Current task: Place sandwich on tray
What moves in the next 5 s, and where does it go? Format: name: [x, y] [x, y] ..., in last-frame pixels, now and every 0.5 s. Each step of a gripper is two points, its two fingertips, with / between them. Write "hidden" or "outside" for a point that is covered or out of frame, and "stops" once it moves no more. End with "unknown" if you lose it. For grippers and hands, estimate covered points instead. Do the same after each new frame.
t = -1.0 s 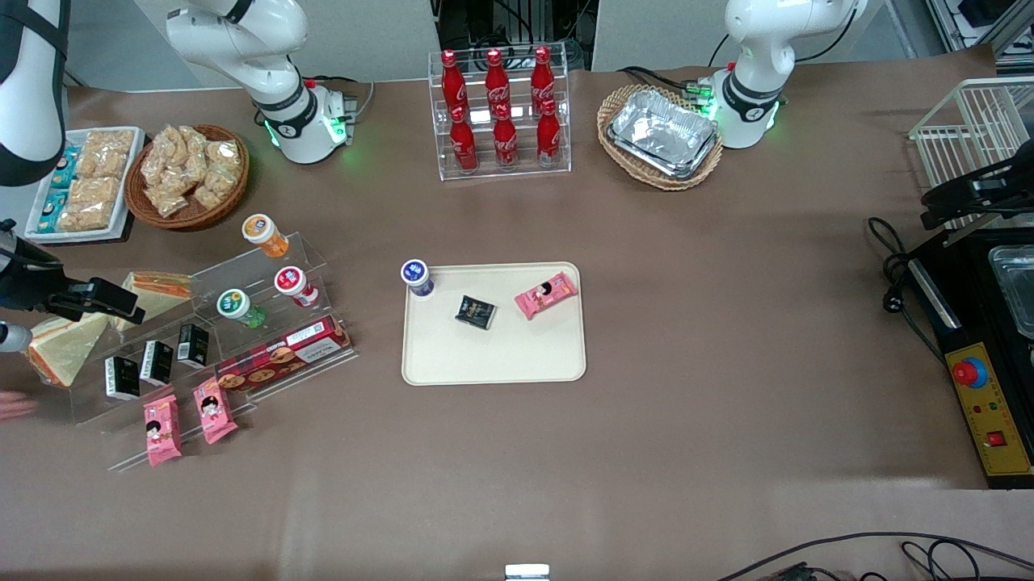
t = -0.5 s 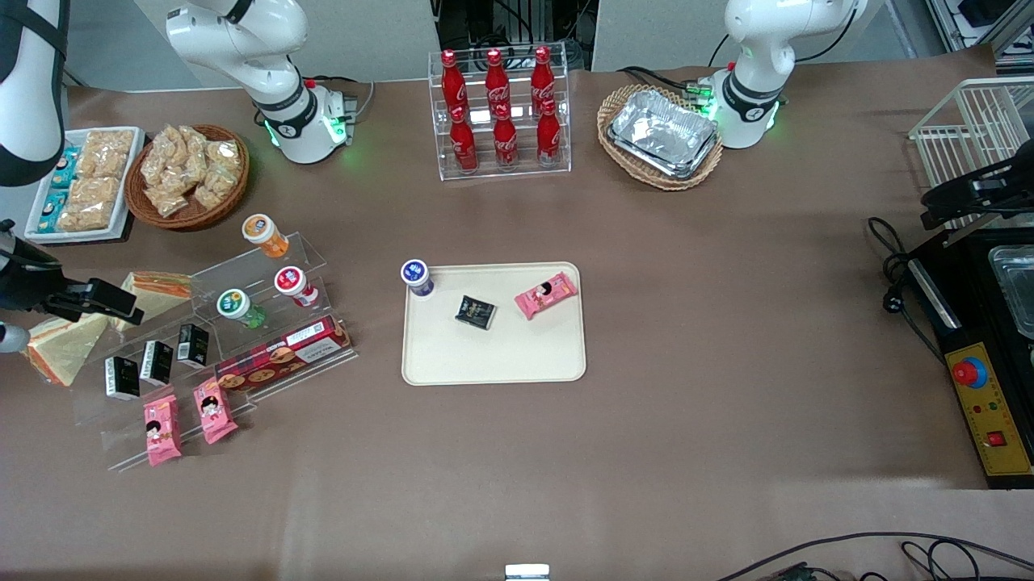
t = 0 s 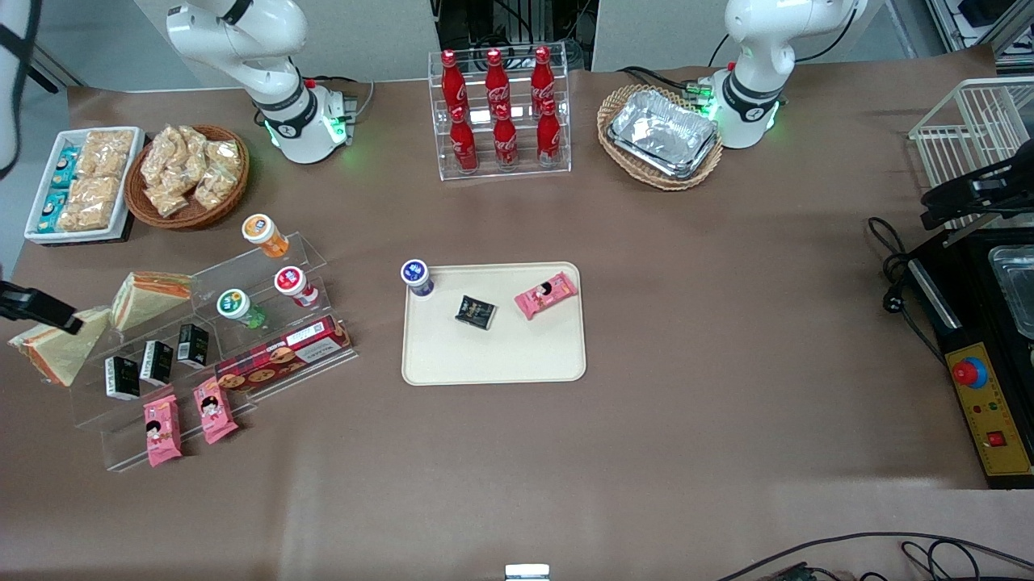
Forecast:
triangular sandwich: [63, 345] [63, 345] [65, 345] [66, 344] [68, 344] [71, 344] [65, 343] [49, 342] [155, 327] [302, 322] [409, 331]
gripper: [26, 314]/[80, 327] outside/[26, 329] outside/[39, 344] [5, 335]/[55, 345] [19, 341]/[67, 350] [36, 347]/[66, 353] [41, 352]/[52, 355] [19, 346]/[28, 348] [124, 330]/[130, 336] [273, 321]/[276, 330] [423, 332]/[425, 341]

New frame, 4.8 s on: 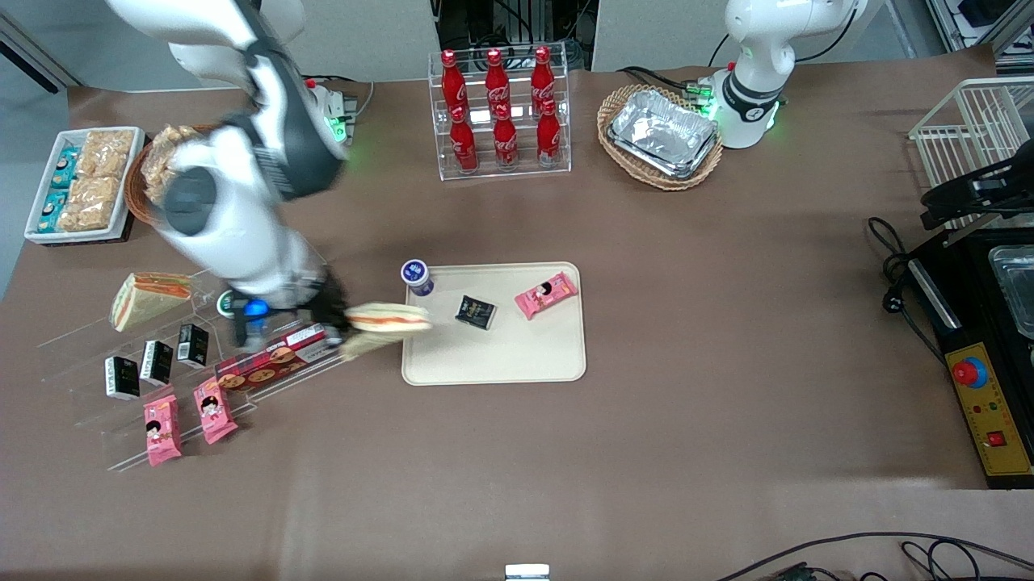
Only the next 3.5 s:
triangular sandwich: [383, 324] [439, 339] [483, 353] [488, 363] stops
gripper: [355, 323]/[357, 333] [450, 341]/[451, 349] [465, 349]/[466, 357] [472, 356]/[473, 368] [465, 340]/[468, 381] [367, 299]/[394, 340] [185, 322]/[234, 340] [89, 310]/[146, 309]

